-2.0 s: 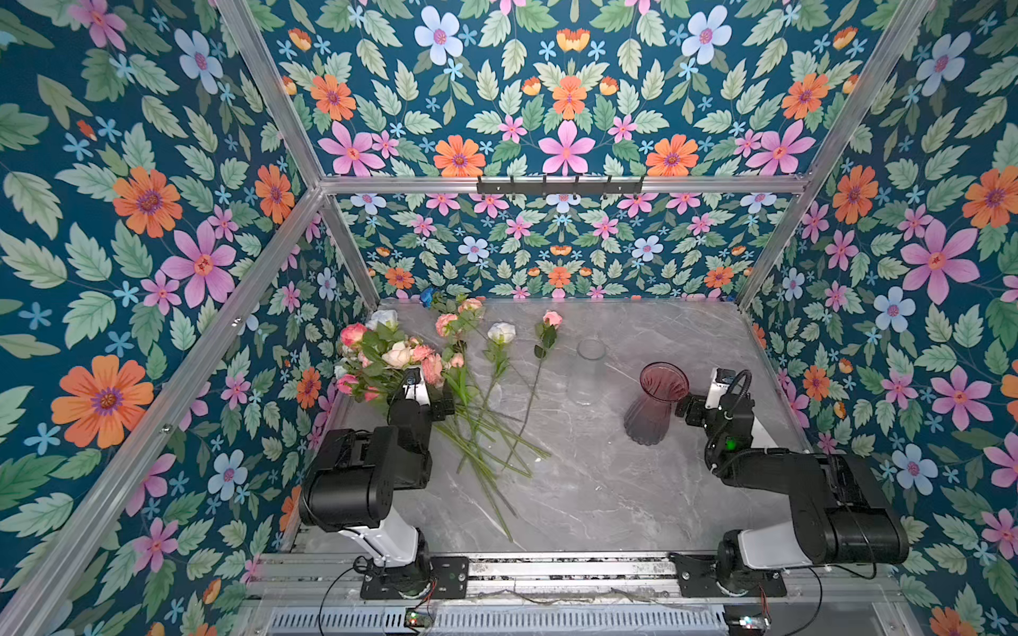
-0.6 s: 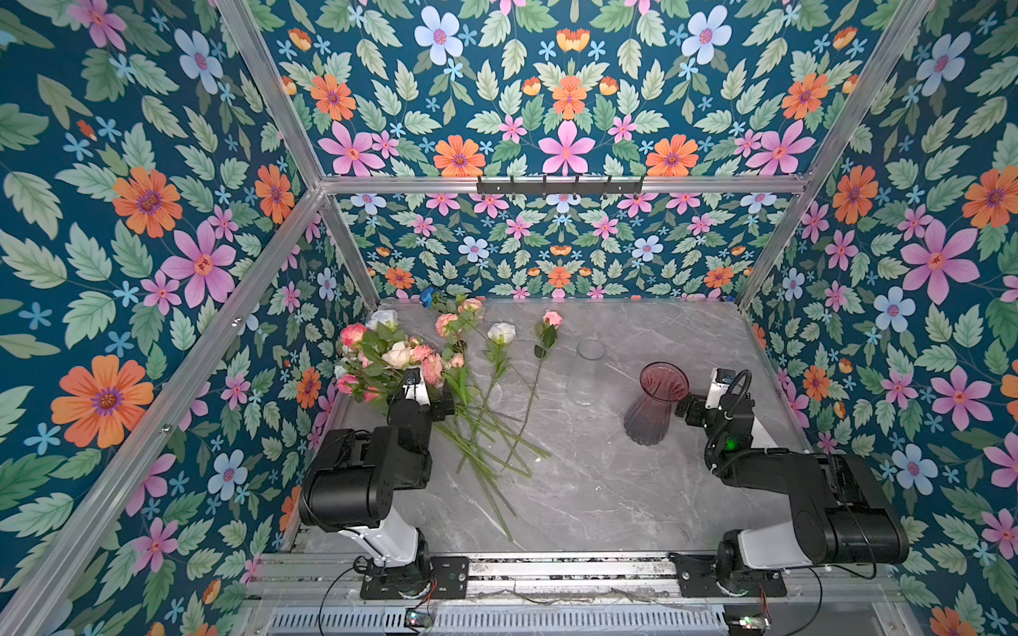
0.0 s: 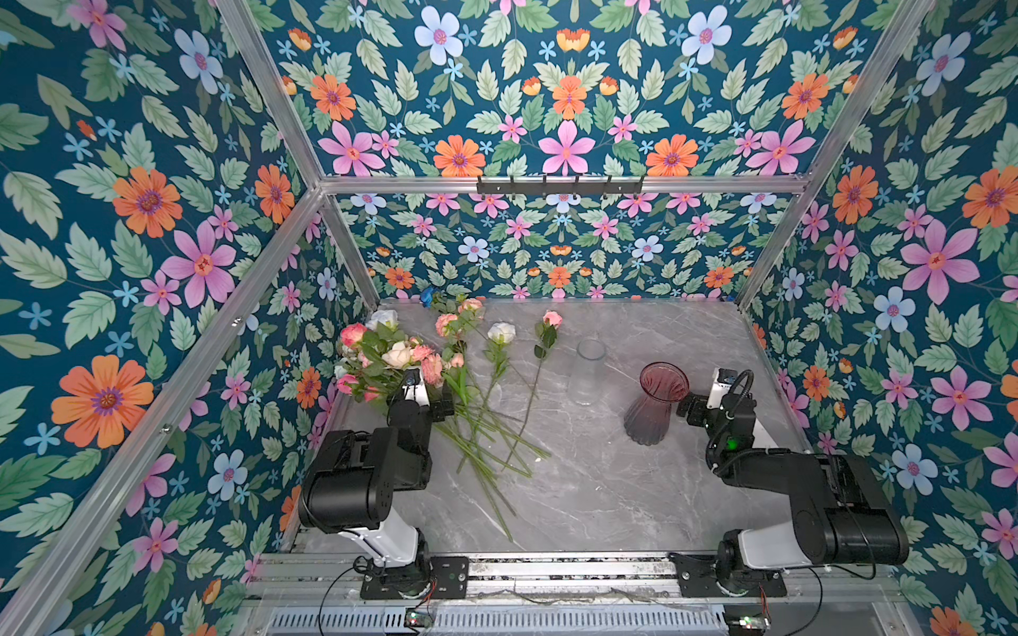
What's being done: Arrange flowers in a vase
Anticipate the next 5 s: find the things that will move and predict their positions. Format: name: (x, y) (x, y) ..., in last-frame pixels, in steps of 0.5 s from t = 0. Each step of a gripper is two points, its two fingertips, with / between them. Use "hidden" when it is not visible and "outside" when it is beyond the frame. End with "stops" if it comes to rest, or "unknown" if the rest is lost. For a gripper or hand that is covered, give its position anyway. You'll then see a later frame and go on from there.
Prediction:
clear glass vase: (587, 372) (587, 372) (587, 372) (587, 372) (587, 372) (587, 372) (586, 373) (583, 376) (580, 380) (565, 395) (557, 399)
robot's left gripper: (403, 385)/(442, 381) (386, 367)/(427, 359) (372, 339)/(409, 319) (398, 339)/(426, 317) (428, 337)/(462, 322) (448, 353)/(479, 341) stops
robot's right gripper: (683, 387)/(720, 392) (703, 365)/(743, 376) (747, 364)/(777, 396) (734, 343)/(760, 363) (641, 328)/(675, 333) (587, 323)/(610, 324) (590, 331)/(607, 328) (593, 345)/(603, 343) (595, 350)/(597, 349) (574, 368)/(576, 367) (564, 375)/(566, 374)

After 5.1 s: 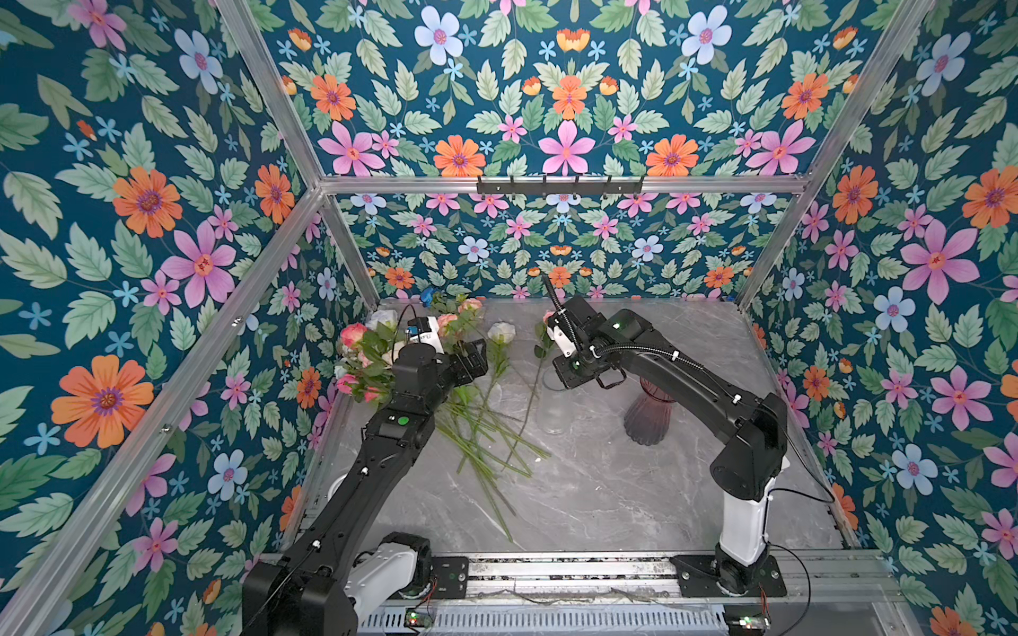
pale cream tulip: (463, 394) (463, 394) (463, 394) (463, 394) (463, 394) (462, 392) (462, 380) (491, 367) (520, 353) (546, 336) (569, 314)
robot's left gripper: (449, 353)/(484, 342) (447, 353)/(473, 343) (439, 375)/(456, 367) (447, 386)/(470, 376) (454, 389)/(470, 384) (457, 381)/(459, 381) (458, 361)/(460, 360) (496, 335)/(498, 336) (542, 347)/(543, 348) (512, 332)/(543, 347) (447, 349)/(488, 343)
robot's right gripper: (561, 376)/(568, 372) (563, 354)/(585, 345) (589, 366)/(610, 358) (601, 373)/(622, 365) (604, 372)/(626, 364) (605, 371)/(626, 363) (603, 370)/(625, 362) (549, 348)/(569, 341) (520, 330)/(528, 327) (547, 309)/(548, 309) (585, 274)/(585, 274)

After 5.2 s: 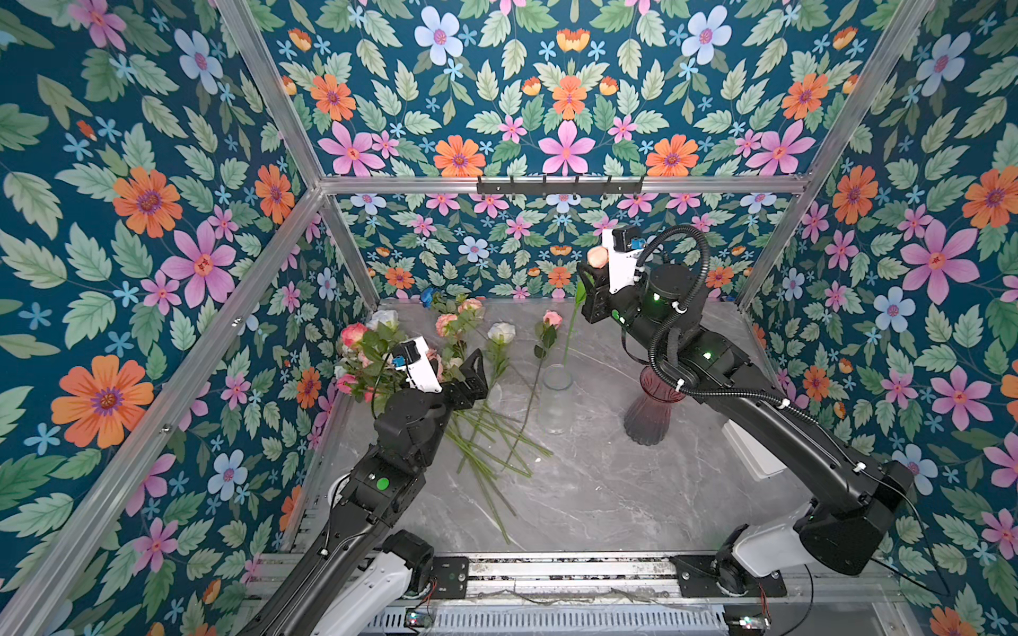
pale cream tulip: (577, 305) (579, 308) (578, 314) (568, 336) (558, 358) (551, 368) stops
robot's left gripper: (439, 360)/(481, 352) (437, 367)/(479, 357) (440, 366)/(482, 357) (441, 369)/(482, 360) (440, 373)/(481, 363) (404, 392)/(425, 377) (409, 408)/(418, 397) (424, 392)/(432, 379) (450, 402)/(457, 392) (447, 400)/(456, 390) (450, 408)/(457, 399)
robot's right gripper: (580, 261)/(581, 261) (570, 290)/(571, 290) (580, 276)/(580, 276) (567, 321)/(568, 321) (557, 345)/(572, 340) (574, 333)/(605, 326) (603, 333)/(630, 328) (608, 336)/(637, 331) stops

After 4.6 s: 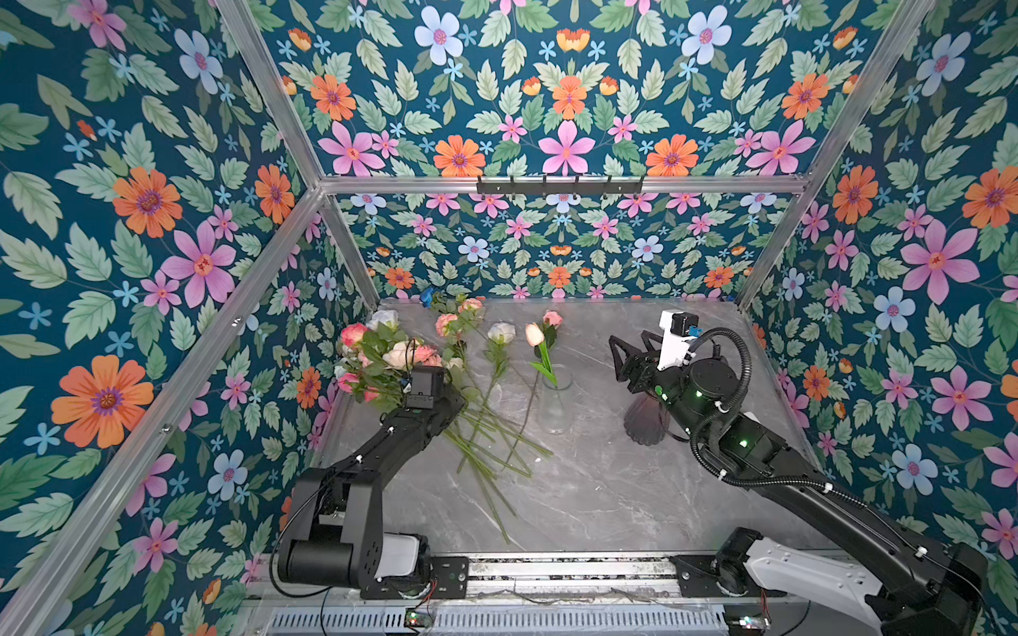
bright pink rose: (410, 405) (410, 405) (410, 405) (410, 405) (410, 400) (406, 374) (424, 316) (467, 266) (503, 256) (530, 273) (548, 329)
robot's left gripper: (449, 408)/(457, 397) (449, 405)/(456, 396) (448, 409)/(456, 399) (450, 409)/(456, 401) (446, 404)/(450, 399) (441, 391)/(442, 390) (451, 357)/(452, 356) (514, 318)/(515, 317) (544, 306)/(546, 307) (552, 324)/(553, 324) (554, 363)/(557, 364)

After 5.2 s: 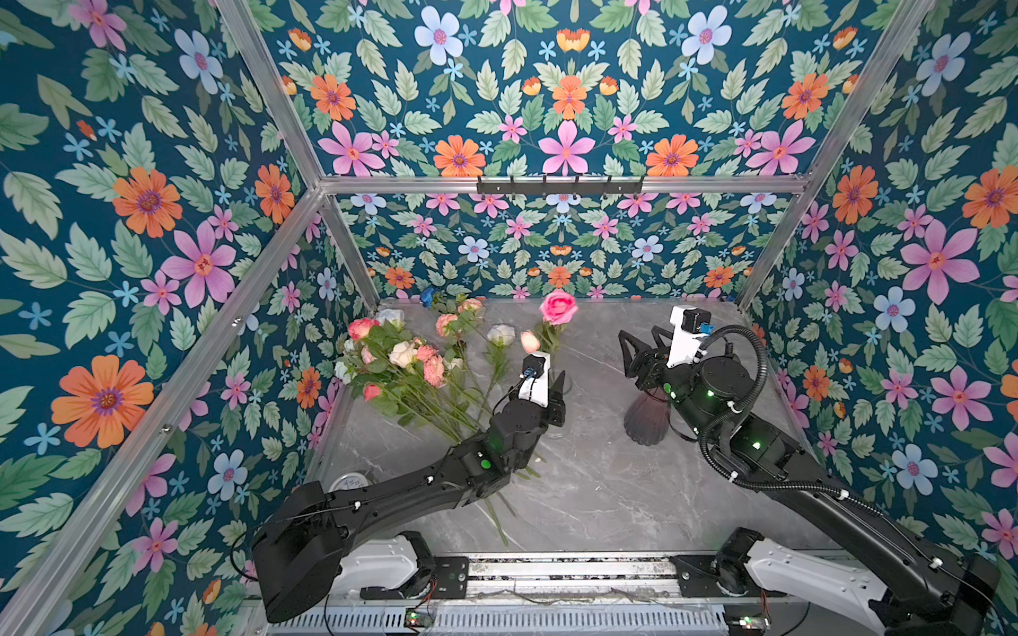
bright pink rose: (555, 351) (536, 362) (516, 354) (514, 341) stops
leafy white rose stem: (409, 404) (409, 404) (409, 404) (409, 404) (409, 404) (409, 404) (409, 404) (409, 404) (403, 388) (387, 349) (400, 311)
robot's left gripper: (547, 369)/(563, 373) (530, 364)/(558, 368) (493, 386)/(522, 384) (432, 387)/(462, 373) (416, 403)/(425, 392) (411, 409)/(420, 399) (406, 422)/(414, 411) (409, 416)/(415, 408) (410, 408)/(411, 407) (381, 379)/(382, 377) (410, 351)/(412, 351)
robot's right gripper: (623, 331)/(652, 327) (620, 331)/(653, 327) (621, 335)/(654, 330) (617, 335)/(648, 331) (623, 337)/(652, 332) (628, 338)/(658, 333) (628, 339)/(658, 334) (626, 338)/(657, 334) (623, 336)/(654, 332) (623, 335)/(653, 331) (583, 333)/(609, 318)

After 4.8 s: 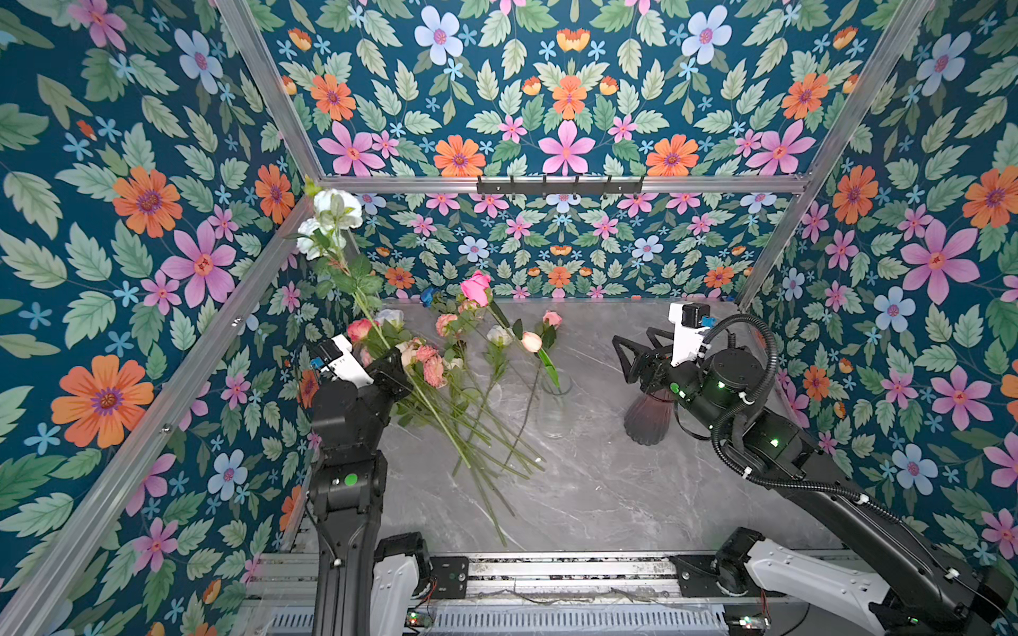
leafy white rose stem: (380, 323) (429, 293) (447, 270) (502, 272) (576, 236) (620, 201) (604, 228) (588, 281) (612, 303) (639, 312) (643, 315)
robot's left gripper: (395, 350)/(396, 349) (442, 357)/(443, 358) (459, 364)/(460, 365) (473, 362)/(475, 367) (431, 347)/(459, 351) (405, 379)/(439, 364) (410, 384)/(444, 368) (409, 395)/(441, 374) (408, 405)/(434, 381) (410, 403)/(423, 387) (402, 383)/(410, 372)
robot's right gripper: (616, 336)/(646, 328) (511, 323)/(530, 301) (448, 323)/(462, 303) (434, 313)/(435, 312) (575, 286)/(576, 285) (572, 231)/(574, 230) (567, 256)/(568, 255) (556, 305)/(557, 305) (552, 344)/(579, 328) (579, 344)/(610, 331) (586, 347)/(617, 333)

